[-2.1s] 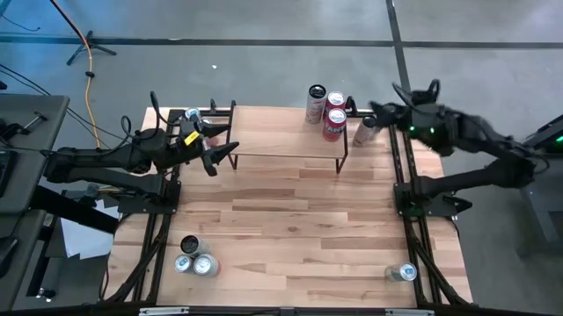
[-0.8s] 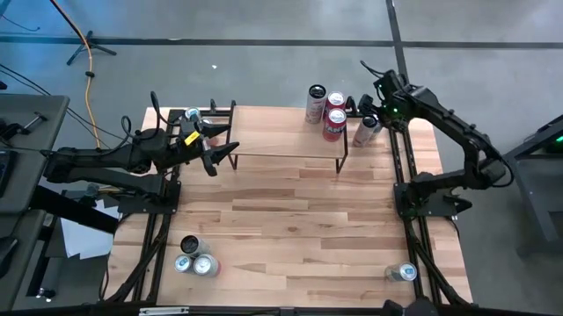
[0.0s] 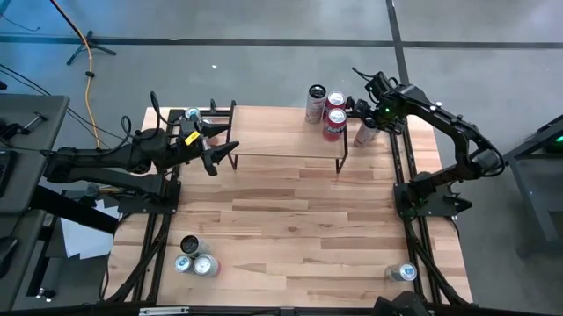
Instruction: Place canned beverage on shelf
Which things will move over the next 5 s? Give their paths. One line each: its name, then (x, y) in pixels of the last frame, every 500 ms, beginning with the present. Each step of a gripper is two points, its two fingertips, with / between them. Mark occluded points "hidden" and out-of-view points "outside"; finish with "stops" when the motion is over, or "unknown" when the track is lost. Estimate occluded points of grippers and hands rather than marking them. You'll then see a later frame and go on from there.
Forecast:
tall silver can with black top: (365, 133) (374, 132) (362, 165) (347, 211) (300, 198) (285, 189) (283, 186) (281, 186) (278, 186) (276, 185) (264, 172)
robot's left gripper: (232, 126)/(237, 141) (232, 126)/(237, 141) (232, 127)/(237, 141) (238, 145)/(237, 160) (242, 146)/(240, 158) (254, 164)/(251, 179) (262, 167)/(258, 186) (270, 171)/(267, 191) (281, 184)/(275, 204) (282, 186)/(279, 198) (278, 180)/(277, 189)
robot's right gripper: (362, 121)/(376, 129) (368, 126)/(380, 130) (376, 157)/(388, 156) (346, 203)/(354, 198) (304, 196)/(309, 186) (290, 190)/(295, 177) (289, 187)/(294, 174) (288, 185)/(293, 172) (282, 188)/(286, 174) (282, 188)/(286, 175) (281, 180)/(287, 161)

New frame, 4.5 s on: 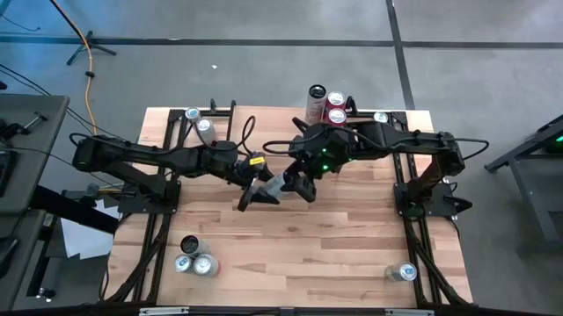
tall silver can with black top: (276, 185) (264, 172) (252, 158) (250, 146) (261, 133) (264, 129) (270, 133) (282, 129) (282, 129) (271, 133) (270, 132)
robot's left gripper: (282, 186)/(279, 198) (278, 180)/(277, 189) (253, 157)/(252, 168) (246, 140)/(252, 147) (257, 128)/(266, 135) (263, 127)/(271, 135) (269, 133)/(276, 142) (264, 131)/(275, 146) (233, 131)/(242, 146) (217, 128)/(223, 140) (221, 130)/(227, 142)
robot's right gripper: (282, 188)/(286, 175) (281, 180)/(287, 161) (302, 177)/(311, 154) (277, 192)/(288, 175) (264, 135)/(281, 126) (263, 128)/(280, 121) (260, 129)/(274, 122) (265, 126)/(275, 121) (273, 131)/(283, 119) (264, 122)/(274, 113) (258, 125)/(269, 117)

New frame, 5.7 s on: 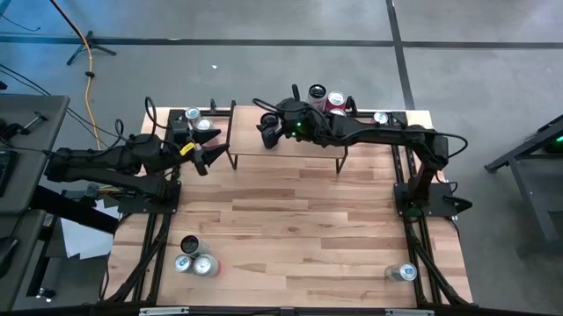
robot's right gripper: (258, 126)/(274, 114) (271, 120)/(287, 108) (276, 141)/(295, 130) (261, 148)/(282, 140) (260, 134)/(282, 128) (258, 125)/(280, 121) (258, 129)/(270, 121) (258, 136)/(264, 125) (262, 136)/(267, 124) (263, 140)/(270, 123) (266, 138)/(274, 121)

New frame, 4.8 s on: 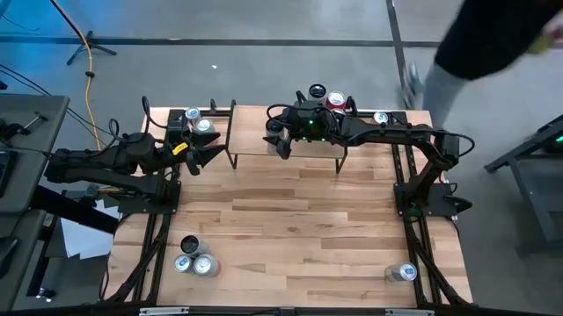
robot's left gripper: (221, 135)/(224, 146) (221, 135)/(224, 146) (221, 135)/(224, 146) (221, 135)/(224, 146) (218, 131)/(224, 143) (216, 127)/(224, 144) stops
robot's right gripper: (264, 138)/(272, 120) (273, 135)/(281, 118) (280, 129)/(289, 111) (293, 129)/(302, 112) (292, 176)/(306, 158) (267, 169)/(288, 163) (266, 155)/(288, 155) (266, 141)/(288, 139) (271, 129)/(292, 127) (276, 126)/(291, 124) (275, 128)/(288, 122)

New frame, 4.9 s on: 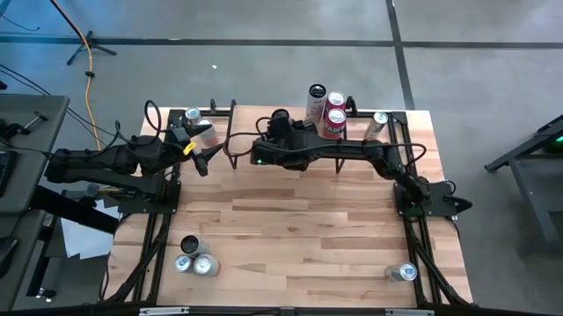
tall silver can with black top: (281, 128) hidden hidden (302, 127) (296, 132) stops
robot's right gripper: (278, 125)/(291, 120) (267, 137)/(277, 126) (277, 134)/(284, 122) (292, 133)/(300, 122) (284, 134)/(294, 124) (285, 134)/(295, 124) (283, 134)/(296, 122) (282, 133)/(295, 120) (281, 126)/(297, 111) (281, 110)/(299, 92) (286, 139)/(296, 117)

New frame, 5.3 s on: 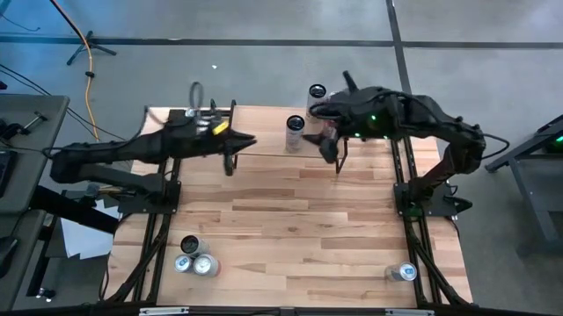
tall silver can with black top: (295, 133) (295, 133) (295, 133) (300, 129) (307, 124) (312, 119) stops
robot's left gripper: (256, 138)/(256, 139) (277, 142)/(277, 142) (284, 145)/(284, 145) (294, 143)/(294, 143) (305, 138)/(305, 138) (305, 130)/(305, 130) (300, 124)/(300, 124) (302, 123)/(302, 123) (305, 123)/(305, 123) (304, 125)/(304, 125) (267, 141)/(267, 141)
robot's right gripper: (302, 137)/(312, 116) (344, 151)/(345, 150) (359, 170)/(359, 170) (359, 167)/(359, 167) (359, 165)/(359, 165) (358, 164)/(358, 164) (358, 162)/(358, 162) (358, 161)/(358, 161) (358, 160)/(358, 160) (358, 161)/(358, 161) (354, 163)/(354, 163)

